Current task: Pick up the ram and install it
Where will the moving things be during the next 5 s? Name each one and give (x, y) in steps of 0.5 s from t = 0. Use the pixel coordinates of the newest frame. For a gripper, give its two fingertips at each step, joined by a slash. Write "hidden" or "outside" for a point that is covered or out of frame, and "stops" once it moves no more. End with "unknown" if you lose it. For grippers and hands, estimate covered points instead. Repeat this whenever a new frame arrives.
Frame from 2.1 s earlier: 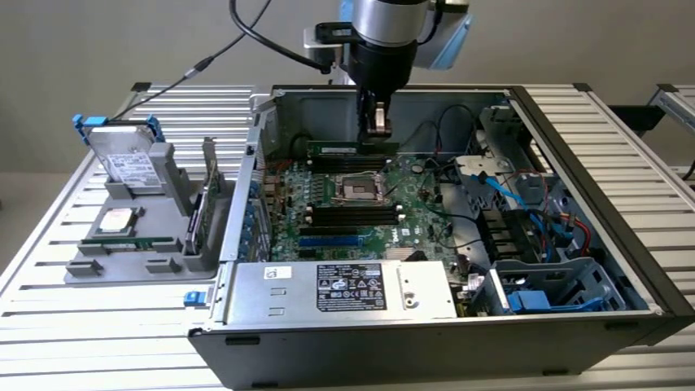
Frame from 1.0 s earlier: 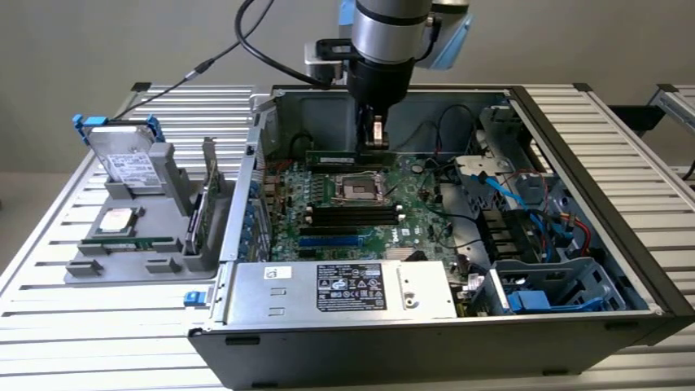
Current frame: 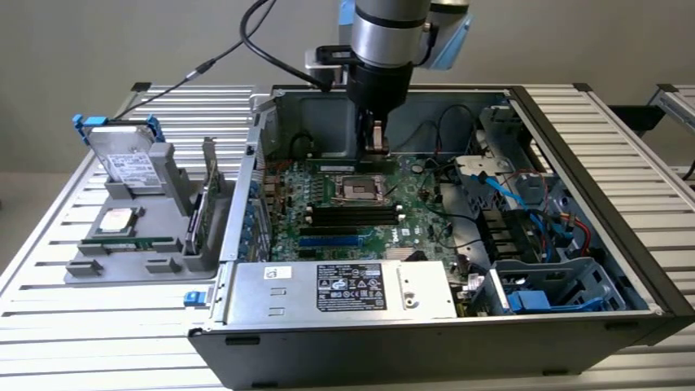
green RAM stick: (352, 166) (353, 171) (354, 175) (356, 178) (357, 183) (357, 188) (357, 193) (357, 198) (357, 202) stops
gripper: (361, 167)/(362, 168) (361, 171)/(362, 172) (362, 174)/(362, 176) (365, 178)/(365, 180) (365, 183)/(366, 184) (365, 187)/(366, 188) (366, 192)/(366, 194) (366, 198)/(367, 199) (366, 202)/(367, 203) stops

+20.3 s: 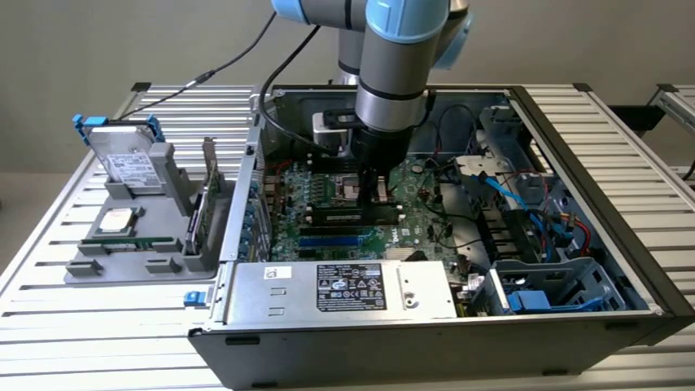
gripper: (364, 205)/(367, 222) (364, 196)/(368, 217) (364, 194)/(368, 214) (365, 198)/(367, 211) (366, 203)/(366, 206) (366, 204)/(366, 204) (366, 204)/(366, 204) (366, 204)/(366, 204) (368, 205)/(368, 205) (376, 206)/(376, 206) (379, 206)/(379, 206)

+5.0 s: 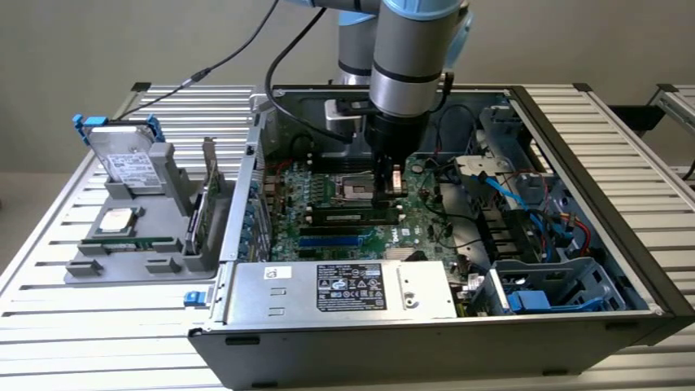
gripper: (379, 206)/(379, 206) (379, 206)/(379, 207) (378, 208)/(378, 208) (378, 209)/(378, 209) (378, 207)/(378, 207) (369, 204)/(369, 205) (357, 205)/(357, 205) (345, 205)/(345, 205) (342, 206)/(342, 206) stops

